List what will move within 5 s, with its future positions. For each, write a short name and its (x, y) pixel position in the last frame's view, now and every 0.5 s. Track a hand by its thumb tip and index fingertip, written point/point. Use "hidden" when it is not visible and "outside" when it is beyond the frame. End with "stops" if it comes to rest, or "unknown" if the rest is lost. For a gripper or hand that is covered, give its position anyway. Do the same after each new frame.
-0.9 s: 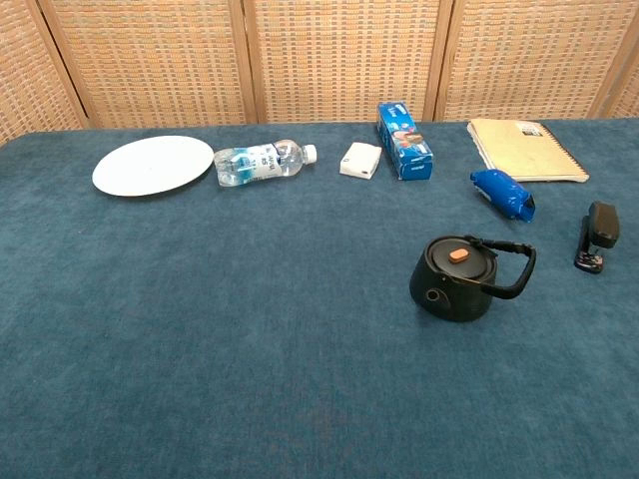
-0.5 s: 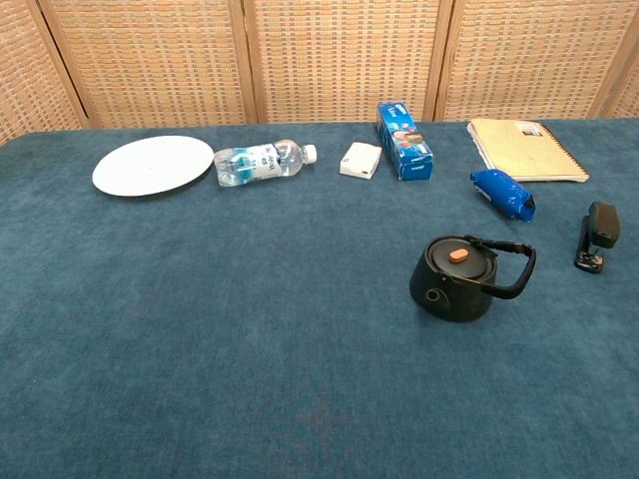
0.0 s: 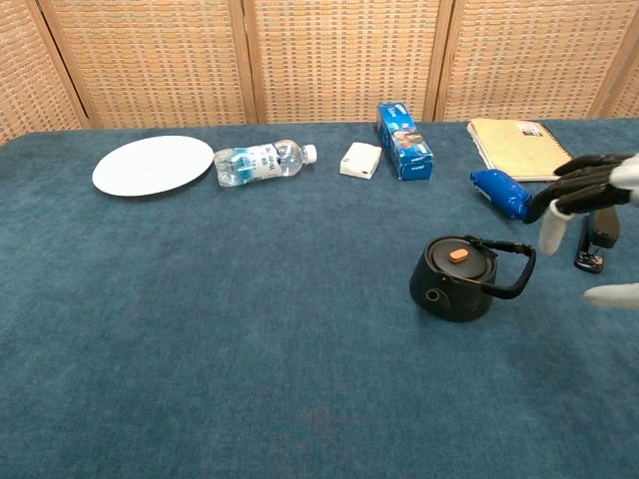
right robot hand: (586, 294)/(547, 251) (497, 269)/(473, 238) (501, 288)/(481, 260) (508, 298)/(495, 273) (501, 306)/(493, 280) (502, 312)/(495, 286) (506, 317)/(499, 289) (509, 316)/(504, 286) (507, 323)/(504, 292) (507, 337)/(508, 309) (497, 340)/(538, 308)

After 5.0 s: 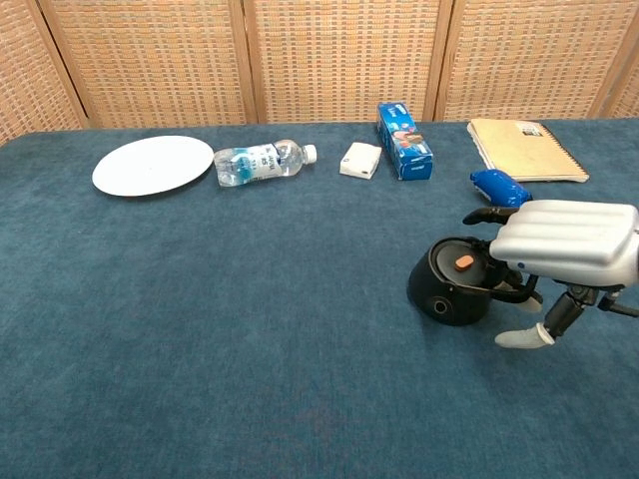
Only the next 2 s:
black kettle with orange knob: (459, 281) (457, 284) (456, 280) (470, 275) (478, 267)
right robot hand: (497, 340)/(538, 308) (490, 350)/(536, 287) (463, 323)/(520, 258) (442, 291)/(505, 235) (434, 224)/(494, 220)

